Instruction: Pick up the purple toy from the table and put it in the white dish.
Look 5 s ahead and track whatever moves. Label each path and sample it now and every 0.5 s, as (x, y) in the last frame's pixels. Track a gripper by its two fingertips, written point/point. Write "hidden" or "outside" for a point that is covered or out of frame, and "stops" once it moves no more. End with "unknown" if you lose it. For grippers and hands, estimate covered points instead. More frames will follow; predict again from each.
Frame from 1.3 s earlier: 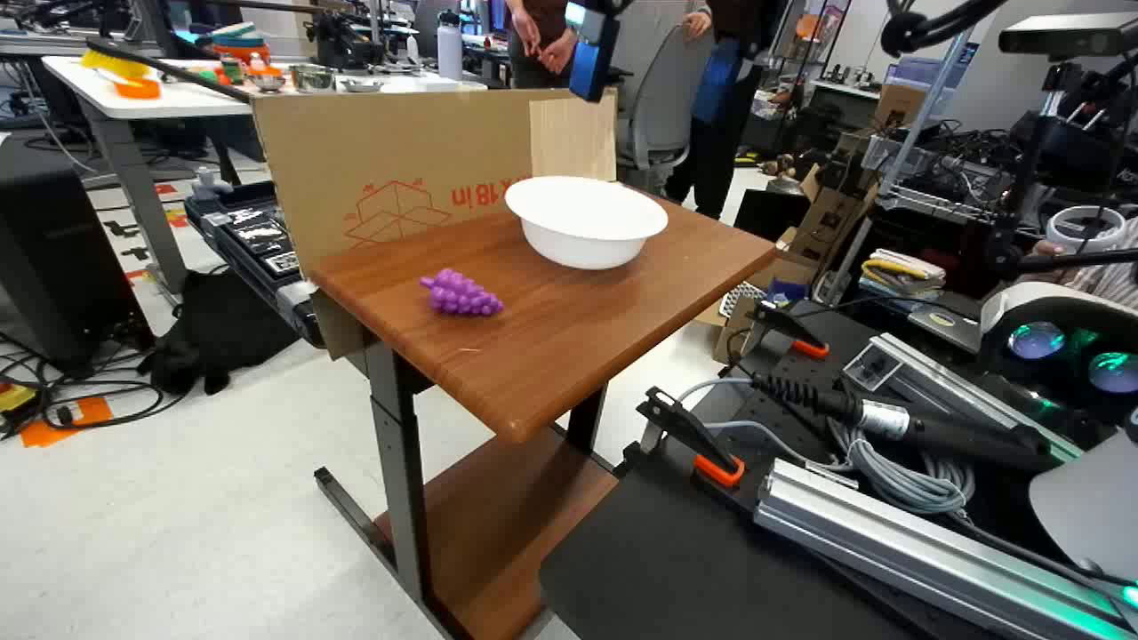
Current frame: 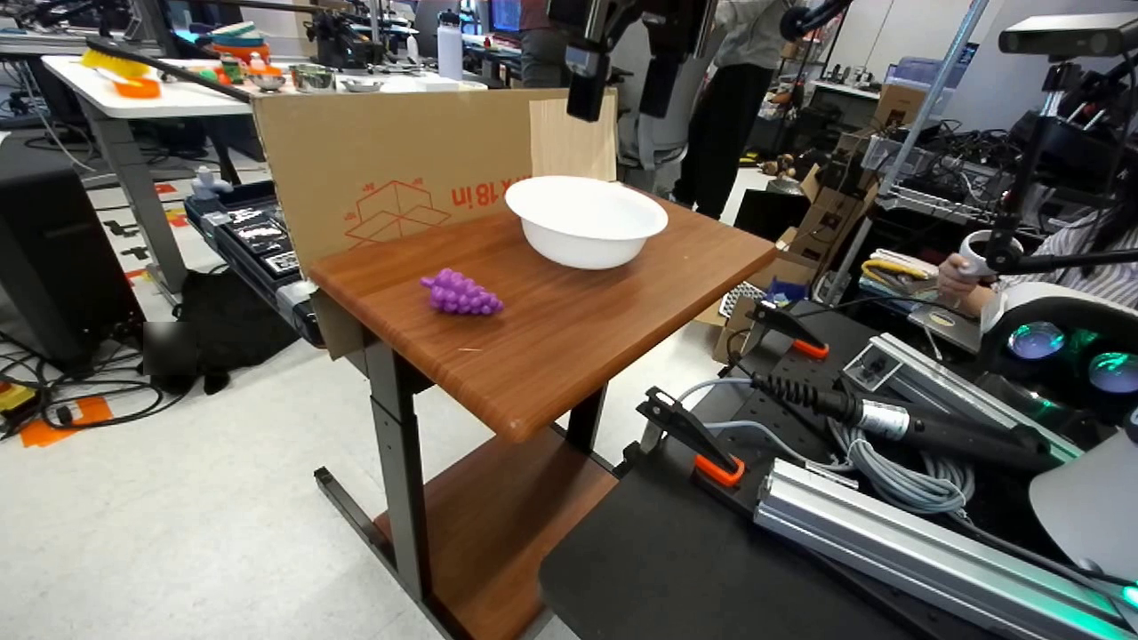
purple toy grapes: (462, 293) (462, 293) (462, 293) (462, 293) (462, 293) (462, 293) (462, 293) (464, 293) (484, 295) (501, 291) (502, 262)
gripper: (650, 114)/(588, 119) (675, 136)/(651, 157) (614, 133)/(609, 155) (547, 181)/(517, 208) (509, 213)/(468, 247) (453, 208)/(407, 251) (424, 195)/(370, 237) (421, 246)/(362, 290) (472, 268)/(418, 308) (510, 281)/(461, 318) (517, 299)/(491, 317)

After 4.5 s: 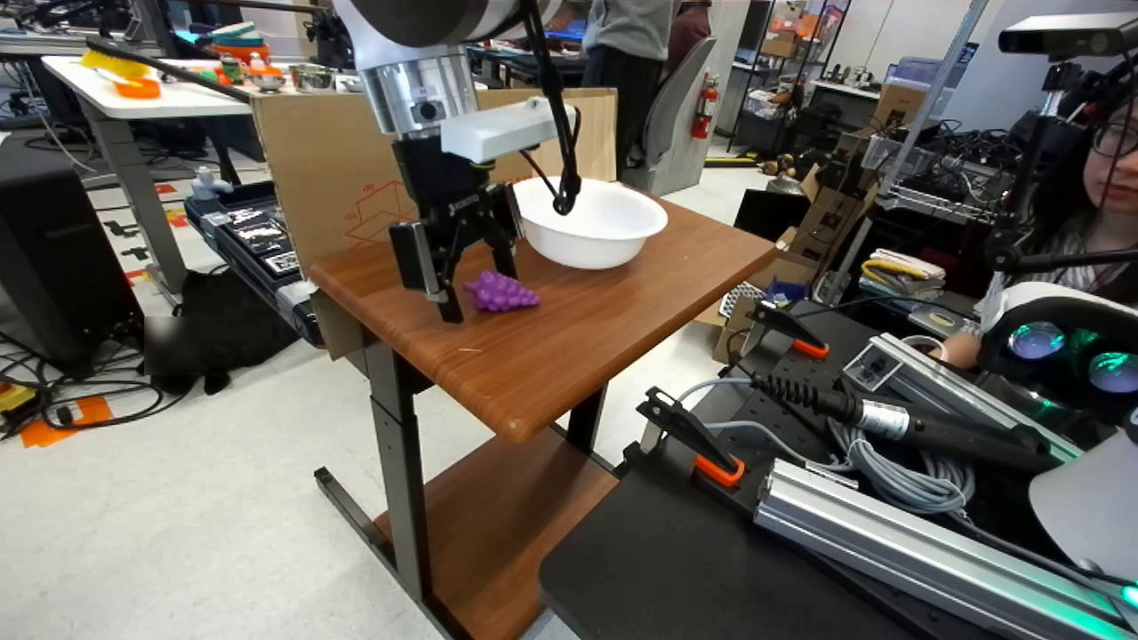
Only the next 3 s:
purple toy grapes: (501, 293) (502, 264) (503, 235) (571, 162) (581, 168) (574, 195) (567, 219)
gripper: (509, 280)/(460, 317) (518, 300)/(491, 318) (511, 246)/(483, 261) (581, 161)/(550, 162) (619, 186)/(588, 183) (600, 224)/(569, 221) (612, 210)/(556, 201)

